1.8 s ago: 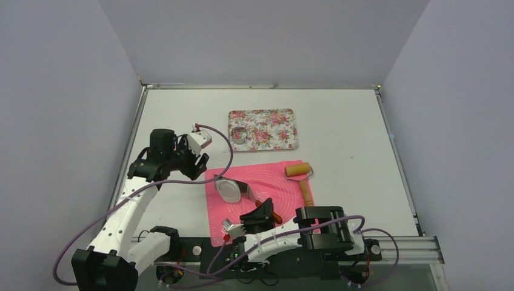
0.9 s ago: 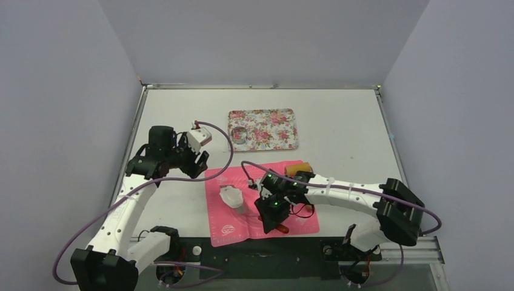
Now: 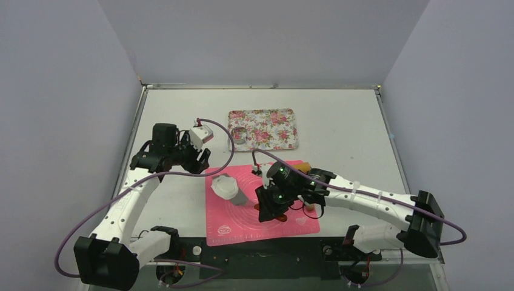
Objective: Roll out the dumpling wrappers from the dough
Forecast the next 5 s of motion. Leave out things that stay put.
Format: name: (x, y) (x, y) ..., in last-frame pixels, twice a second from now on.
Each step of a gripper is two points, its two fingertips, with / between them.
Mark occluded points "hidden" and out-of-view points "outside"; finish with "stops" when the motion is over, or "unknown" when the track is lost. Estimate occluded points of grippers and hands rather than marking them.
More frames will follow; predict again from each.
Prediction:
metal spatula with red-brown handle: (249, 200) (260, 181) (260, 183) (260, 184) (259, 186) (259, 188) (259, 190) (259, 191) (258, 193) stops
flat white dough: (225, 187) (243, 169) (243, 170) (243, 172) (243, 174) (243, 175) (242, 177) (242, 178) (242, 180) stops
right gripper: (264, 215)/(271, 207) (263, 195)/(271, 189) (263, 196)/(270, 191) (263, 198)/(270, 192) (263, 200)/(270, 194) (262, 202)/(270, 196) (262, 203)/(269, 198) (262, 205)/(269, 199) (262, 207)/(269, 201) stops

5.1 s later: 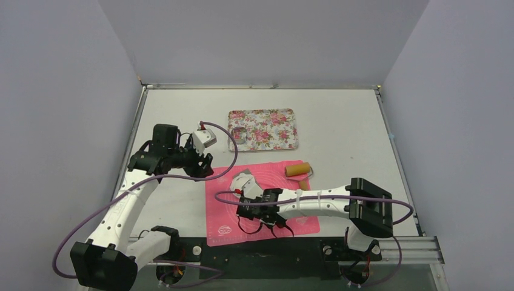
left gripper: (202, 178)/(212, 170) (207, 182)/(217, 175) (212, 186)/(222, 180) (217, 190)/(227, 185) (222, 194)/(231, 189) (227, 197)/(236, 194) (232, 201)/(241, 199) (237, 205)/(246, 203) (242, 209)/(251, 208) (247, 213)/(256, 213) (252, 217)/(261, 218)
right gripper: (261, 211)/(268, 205) (264, 206)/(271, 201) (266, 201)/(275, 196) (269, 196)/(278, 192) (271, 191)/(281, 188) (274, 186)/(284, 183) (277, 181)/(288, 179) (279, 176)/(291, 175) (282, 171)/(294, 170) (285, 166)/(297, 166) (287, 161)/(300, 162)

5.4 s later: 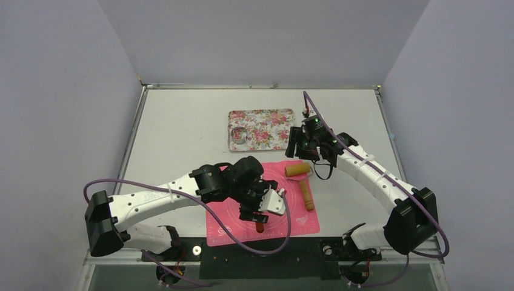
metal spatula with red-brown handle: (259, 203) (258, 201) (257, 200) (256, 199) (255, 198) (253, 197) (252, 196) (251, 195) (250, 194) stops
metal ring cutter: (239, 135) (240, 136) (241, 137) (242, 138) (243, 139) (245, 140) (246, 141) (247, 142) (248, 143) stops
left gripper: (256, 220)/(264, 221) (253, 218)/(261, 218) (251, 216)/(257, 216) (248, 214)/(253, 213) (245, 212)/(249, 210) (242, 210)/(246, 207) (239, 208)/(242, 204) (236, 206)/(238, 202) (234, 204)/(234, 199) (231, 202)/(231, 196) (228, 200)/(227, 193)
right gripper: (289, 157)/(303, 158) (286, 156)/(299, 157) (283, 155)/(295, 156) (279, 153)/(291, 155) (276, 152)/(287, 154) (273, 151)/(283, 153) (270, 150)/(279, 152) (267, 149)/(276, 151) (263, 148)/(272, 150) (260, 147)/(268, 149) (257, 146)/(264, 148)

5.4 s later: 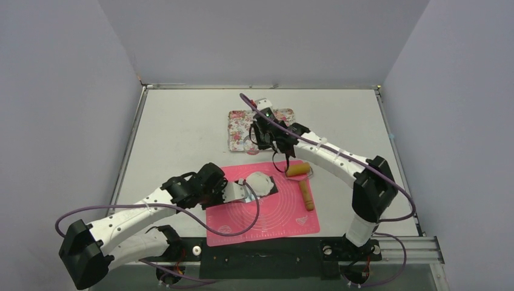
metal ring cutter: (251, 145) (252, 148) (252, 150) (252, 152) (253, 155) (253, 157) (253, 159) (253, 162) (254, 164) (254, 166) (254, 168)
right gripper: (255, 145)/(261, 147) (255, 147)/(261, 149) (255, 150)/(262, 151) (256, 152)/(262, 154) (256, 155)/(262, 156) (256, 157)/(263, 158) (257, 160)/(263, 160) (257, 162)/(263, 162) (257, 164)/(264, 164) (258, 167)/(264, 166) (258, 169)/(264, 169)

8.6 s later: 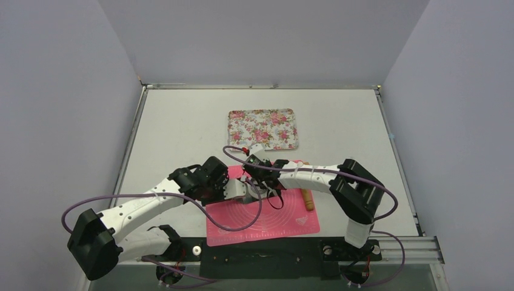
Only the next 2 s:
flat white dough: (258, 187) (254, 186) (249, 186) (245, 185) (241, 185)
metal ring cutter: (256, 185) (257, 181) (259, 177) (260, 173) (261, 169)
right gripper: (260, 187)/(267, 184) (262, 183)/(268, 181) (264, 178)/(270, 178) (265, 174)/(272, 175) (267, 169)/(273, 171)

